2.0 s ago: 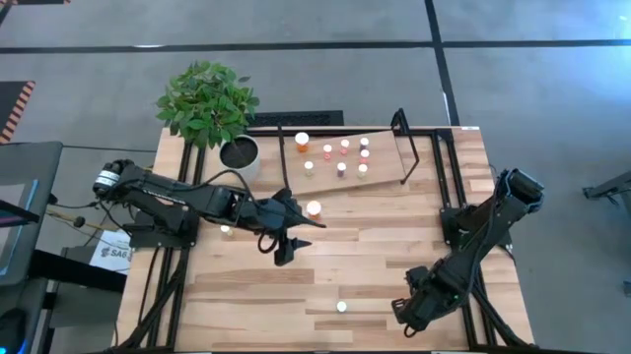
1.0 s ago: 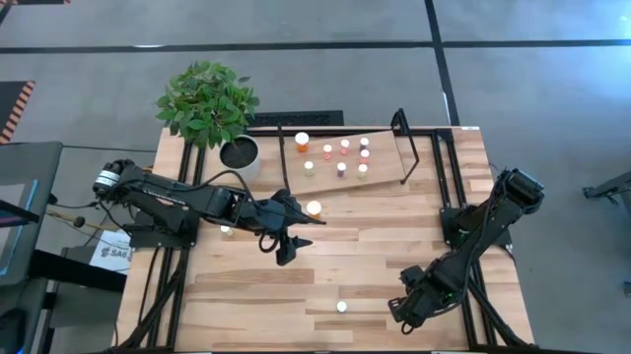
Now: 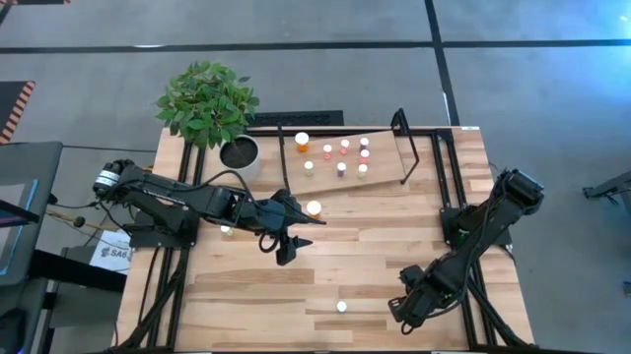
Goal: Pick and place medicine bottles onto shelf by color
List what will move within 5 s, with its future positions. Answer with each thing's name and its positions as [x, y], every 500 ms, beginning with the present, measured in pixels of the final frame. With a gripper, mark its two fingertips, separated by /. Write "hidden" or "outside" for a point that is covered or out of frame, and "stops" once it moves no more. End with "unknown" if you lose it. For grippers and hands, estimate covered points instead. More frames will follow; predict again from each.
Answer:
large orange medicine bottle: hidden hidden hidden hidden [376, 233] [378, 190] [385, 170] [386, 164] hidden hidden hidden
robot's left gripper: [308, 223]/[312, 242] [308, 223]/[311, 242] [307, 224]/[310, 242] [299, 222]/[303, 241] [291, 218]/[294, 237] [293, 197]/[298, 214] [298, 170]/[305, 185] [300, 164]/[307, 179] stops
robot's right gripper: [409, 315]/[427, 308] [406, 321]/[423, 314] [399, 323]/[413, 318] [377, 293]/[390, 286] [364, 235]/[376, 228] [372, 197]/[384, 189] [380, 174]/[391, 166] [378, 169]/[385, 158] [380, 165]/[381, 152] [384, 164]/[383, 150] [388, 169]/[386, 156]

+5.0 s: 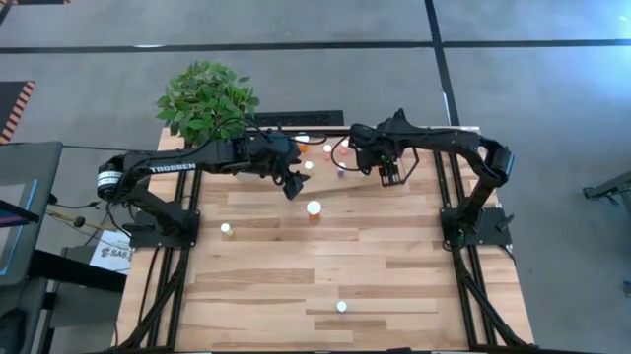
robot's right gripper: [388, 169]/[386, 156] [387, 171]/[384, 158] [384, 168]/[381, 155] [384, 164]/[381, 150] [382, 161]/[381, 146] [379, 158]/[380, 143] [378, 159]/[381, 144] [378, 156]/[382, 142] [384, 158]/[390, 144] [382, 156]/[389, 143] [374, 156]/[380, 142]

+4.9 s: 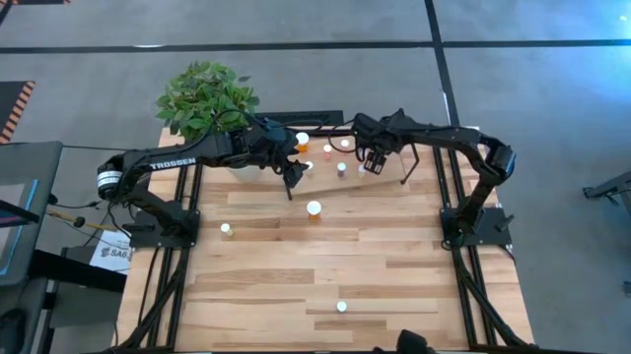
robot's left gripper: [299, 153]/[308, 166] [299, 152]/[307, 165] [287, 147]/[295, 159] [248, 142]/[254, 156] [251, 203]/[247, 218] [244, 211]/[249, 221] [224, 222]/[232, 231] stops

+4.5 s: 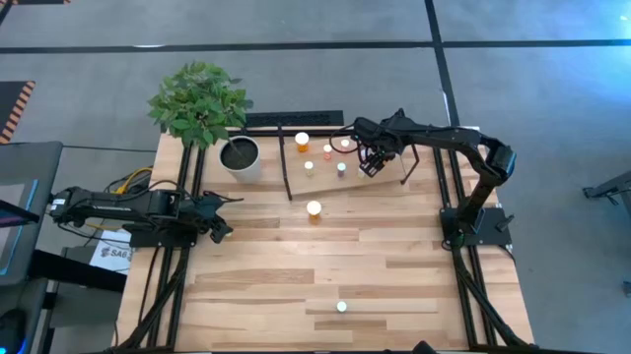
robot's right gripper: [378, 163]/[389, 152] [378, 163]/[388, 152] [378, 163]/[389, 153] [377, 165]/[392, 151] [379, 166]/[396, 150] [381, 160]/[399, 144] [373, 165]/[391, 148] [358, 195]/[380, 182] [345, 239]/[370, 230] [346, 240]/[371, 231] [324, 276]/[349, 270]

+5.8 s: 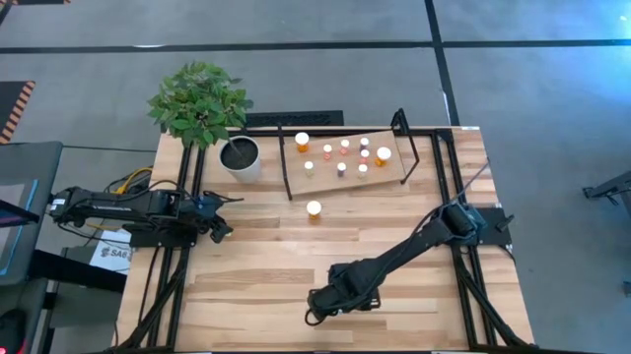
robot's right gripper: [327, 308]/[354, 307] [328, 308]/[355, 307] [328, 309]/[353, 309] [330, 307]/[350, 307] [333, 309]/[348, 309] [337, 306]/[346, 306] [342, 280]/[351, 280] [344, 232]/[352, 231] [347, 189]/[354, 186] [345, 175]/[352, 172] [334, 186]/[341, 183]

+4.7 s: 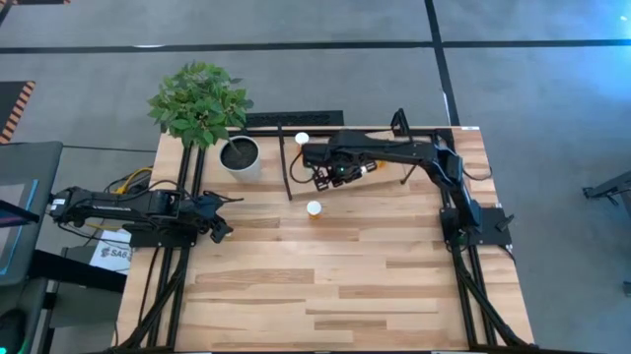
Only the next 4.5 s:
robot's right gripper: [343, 181]/[350, 178] [333, 186]/[339, 183] [331, 185]/[337, 181] [326, 181]/[331, 175] [327, 182]/[331, 177] [327, 178]/[332, 172] [326, 175]/[330, 169] [324, 176]/[331, 166] [325, 177]/[335, 168] [325, 178]/[336, 170]

